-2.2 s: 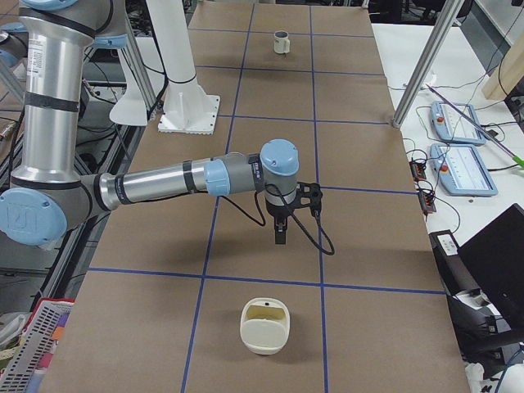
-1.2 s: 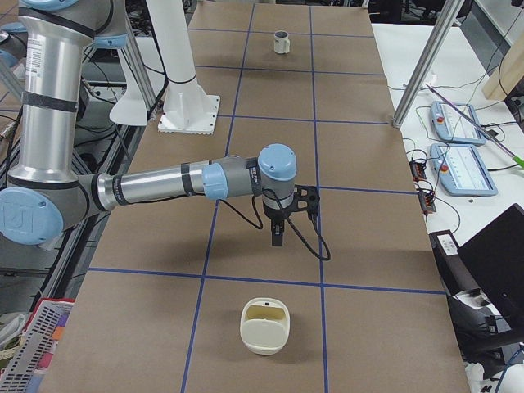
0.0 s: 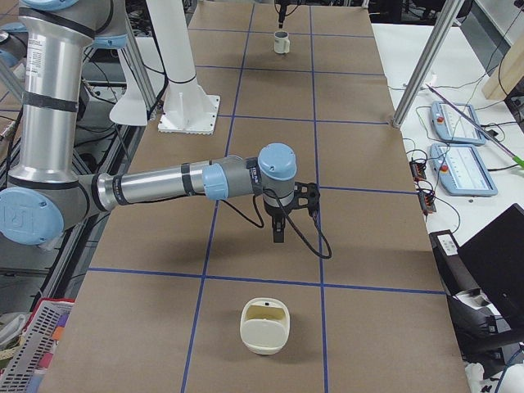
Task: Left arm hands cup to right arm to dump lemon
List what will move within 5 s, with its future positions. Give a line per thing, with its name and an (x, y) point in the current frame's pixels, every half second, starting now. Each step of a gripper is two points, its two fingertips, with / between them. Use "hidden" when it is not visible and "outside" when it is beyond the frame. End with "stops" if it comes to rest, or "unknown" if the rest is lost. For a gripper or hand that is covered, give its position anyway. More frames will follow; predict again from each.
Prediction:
white mug: (282, 43) (282, 43) (282, 43) (282, 43) (284, 46) (287, 50) (291, 56) (298, 65) (305, 73) (310, 76) (312, 76)
robot's left gripper: (281, 24)/(279, 31) (285, 29)/(283, 36) (283, 34)/(281, 39) (280, 39)/(280, 39) (279, 36)/(279, 36) (286, 38)/(286, 38) (282, 54)/(282, 54) (292, 68)/(292, 68) (297, 68)/(298, 69) (306, 68)/(306, 69) (303, 71)/(304, 71)
robot's right gripper: (279, 212)/(279, 238) (279, 213)/(279, 239) (279, 213)/(279, 239) (280, 213)/(280, 239) (281, 206)/(283, 232) (287, 181)/(296, 205) (297, 143)/(308, 164) (303, 114)/(313, 133) (293, 105)/(302, 122) (275, 92)/(283, 105) (273, 82)/(281, 94)

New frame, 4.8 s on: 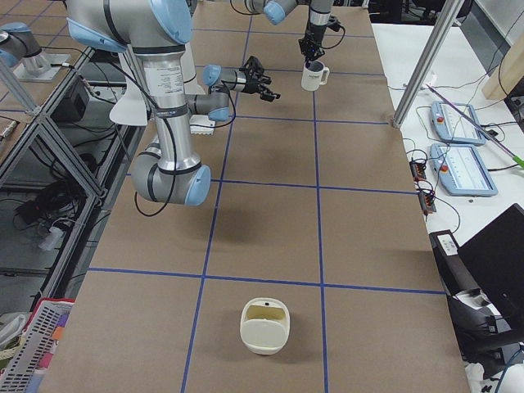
white mug: (314, 76) (308, 77) (303, 78) (300, 77) (297, 76) (296, 76) (295, 76) (294, 76) (293, 76) (294, 78) (295, 82)
robot's left gripper: (305, 70)/(305, 70) (299, 73)/(299, 73) (294, 72)/(295, 72) (292, 69)/(293, 69) (290, 69)/(290, 69) (287, 70)/(287, 70) (285, 71)/(286, 71) (285, 71)/(285, 71) (284, 71)/(285, 72) (283, 71)/(285, 72) (279, 57)/(291, 66)
robot's right gripper: (271, 84)/(280, 97) (278, 77)/(285, 90) (282, 74)/(288, 87) (286, 74)/(292, 88) (288, 74)/(294, 87) (288, 76)/(294, 89) (290, 76)/(296, 89) stops

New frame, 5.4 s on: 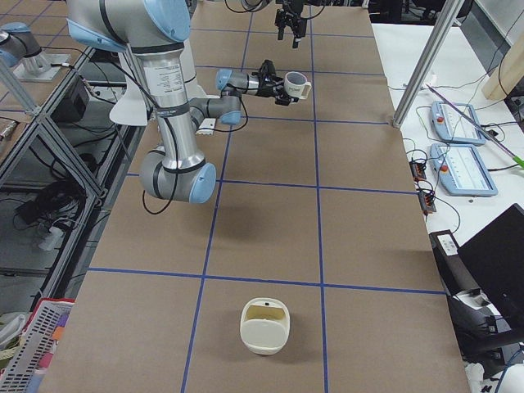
white mug: (296, 85) (305, 131) (310, 180) (306, 228) (294, 247) (283, 267) (276, 276) (270, 281) (266, 284) stops
yellow lemon: hidden hidden hidden (303, 224) hidden hidden hidden hidden hidden hidden (262, 318)
robot's right gripper: (295, 89)/(299, 103) (303, 125)/(307, 142) (309, 173)/(311, 195) (302, 225)/(302, 251) (290, 239)/(286, 264) (291, 251)/(282, 268) (286, 270)/(276, 277) (280, 276)/(270, 274) (280, 280)/(271, 274) (277, 283)/(268, 272) (275, 283)/(267, 269)

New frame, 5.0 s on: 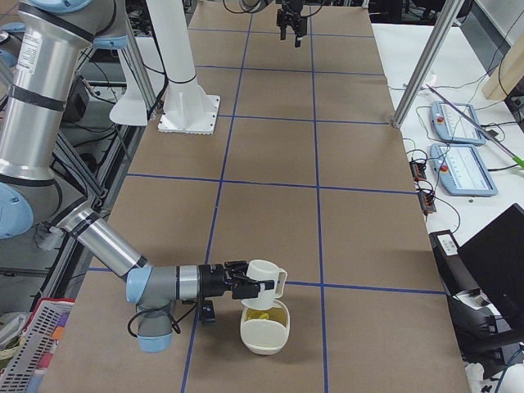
white mug: (263, 285) (274, 273) (285, 262) (303, 247) (328, 220) (344, 173) (331, 119) (306, 90) (300, 87) stops
robot's left gripper: (283, 44)/(296, 50) (283, 44)/(296, 50) (283, 44)/(296, 50) (283, 44)/(296, 51) (283, 45)/(295, 52) (285, 50)/(298, 57) (290, 54)/(303, 62) (291, 58)/(304, 66) (288, 62)/(299, 70) (288, 68)/(295, 73) (286, 73)/(291, 77)
robot's right gripper: (275, 283)/(267, 270) (278, 278)/(269, 264) (291, 260)/(279, 255) (312, 236)/(298, 244) (333, 207)/(323, 226) (349, 165)/(345, 187) (331, 116)/(331, 133) (307, 92)/(308, 105) (300, 89)/(301, 100) stops

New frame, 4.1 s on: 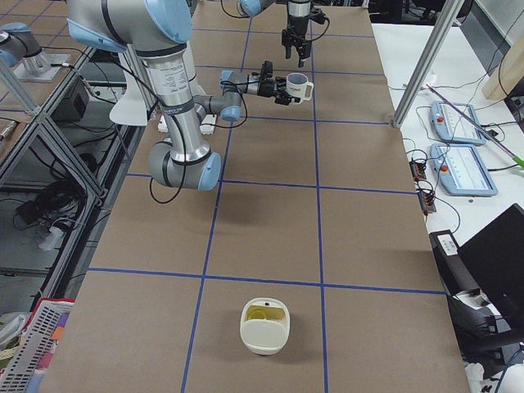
white mug: (298, 87) (297, 86) (297, 85) (296, 84) (296, 84) (296, 83) (299, 80) (300, 75) (292, 63) (287, 55) (284, 47)
robot's left gripper: (287, 63)/(298, 71) (287, 70)/(293, 74) (286, 73)/(291, 77) (286, 74)/(291, 78) (286, 75)/(290, 79) (287, 77)/(288, 77) (287, 76)/(288, 77) (291, 67)/(292, 67) (287, 55)/(287, 55) (283, 48)/(284, 49) (281, 35)/(281, 35)
robot's right gripper: (299, 89)/(300, 100) (299, 88)/(300, 99) (299, 86)/(300, 98) (299, 86)/(300, 98) (298, 86)/(299, 98) (298, 85)/(299, 97) (297, 88)/(298, 101) (295, 98)/(296, 110) (302, 103)/(305, 117) (309, 123)/(316, 139) (308, 160)/(317, 179)

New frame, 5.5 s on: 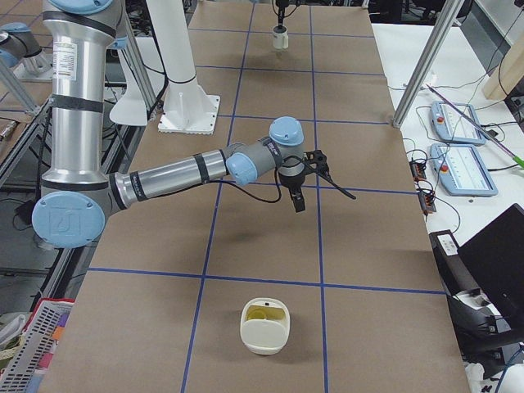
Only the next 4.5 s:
robot's left gripper: (279, 31)/(279, 32) (280, 36)/(280, 36) (282, 32)/(282, 35) (283, 4)/(281, 10) outside/(272, 1) outside outside/(276, 2) stops
robot's right gripper: (292, 189)/(299, 210) (291, 188)/(298, 210) (292, 188)/(298, 211) (283, 200)/(288, 224) (268, 221)/(271, 247) (262, 220)/(265, 247) (267, 227)/(270, 254) (268, 227)/(270, 254) (266, 230)/(267, 257) (266, 233)/(267, 260)

